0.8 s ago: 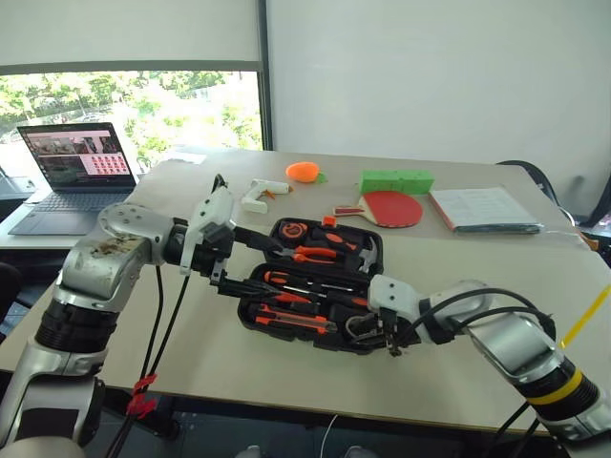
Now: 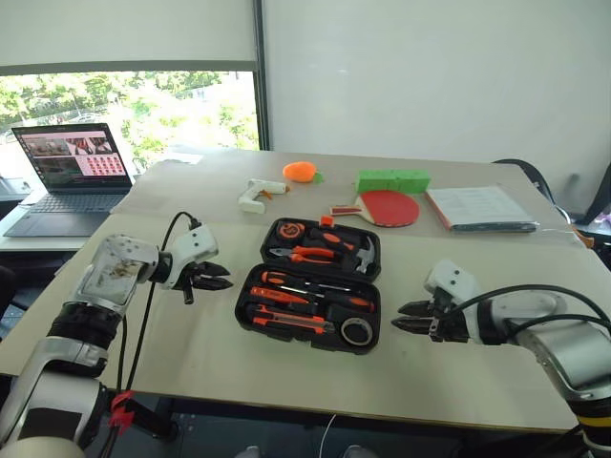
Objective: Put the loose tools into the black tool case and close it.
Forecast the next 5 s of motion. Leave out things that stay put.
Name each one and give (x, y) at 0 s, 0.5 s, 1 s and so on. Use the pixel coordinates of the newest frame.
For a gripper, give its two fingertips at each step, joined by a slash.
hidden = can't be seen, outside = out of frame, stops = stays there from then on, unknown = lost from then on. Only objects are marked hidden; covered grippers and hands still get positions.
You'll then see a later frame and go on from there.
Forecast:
black tool case: (312, 286) (312, 286) (316, 318) (314, 326) (314, 326) (314, 327) (316, 327) (323, 314) (332, 291) (329, 301) (314, 334)
left gripper: (231, 274)/(234, 284) (250, 281)/(249, 285) (241, 326)/(240, 332) (234, 318)/(236, 323) (261, 275)/(260, 280) (263, 280)/(262, 285) (263, 280)/(262, 285) (268, 273)/(267, 278) (272, 256)/(271, 260) (264, 264)/(264, 269) (212, 304)/(232, 337)
right gripper: (397, 310)/(390, 323) (383, 304)/(383, 309) (391, 329)/(391, 335) (402, 331)/(397, 343) (391, 289)/(390, 293) (381, 287)/(381, 292) (380, 289)/(380, 293) (386, 280)/(385, 285) (395, 268)/(394, 273) (407, 281)/(402, 288) (403, 344)/(394, 384)

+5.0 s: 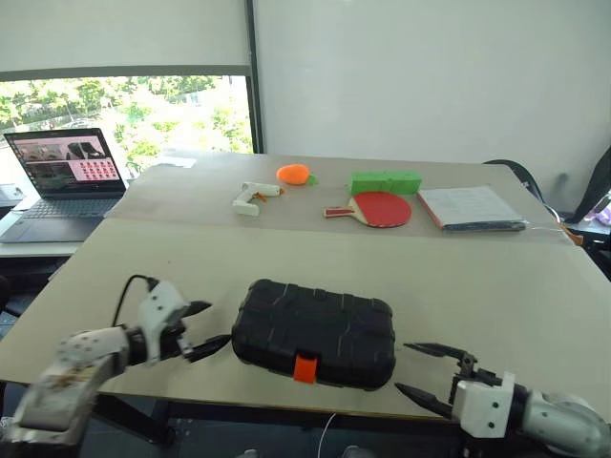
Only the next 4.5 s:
left gripper: (212, 304)/(232, 337) (212, 278)/(221, 302) (274, 269)/(275, 273) (265, 301)/(264, 305) (313, 284)/(312, 289) (318, 320)/(315, 325) (319, 319)/(316, 325) (317, 316)/(314, 322) (317, 314)/(314, 320) (275, 281)/(274, 307)
right gripper: (403, 344)/(394, 384) (390, 384)/(387, 410) (369, 395)/(368, 400) (382, 355)/(381, 359) (376, 385)/(376, 388) (347, 372)/(347, 377) (334, 372)/(334, 377) (331, 367)/(331, 372) (333, 365)/(333, 370) (402, 316)/(395, 344)

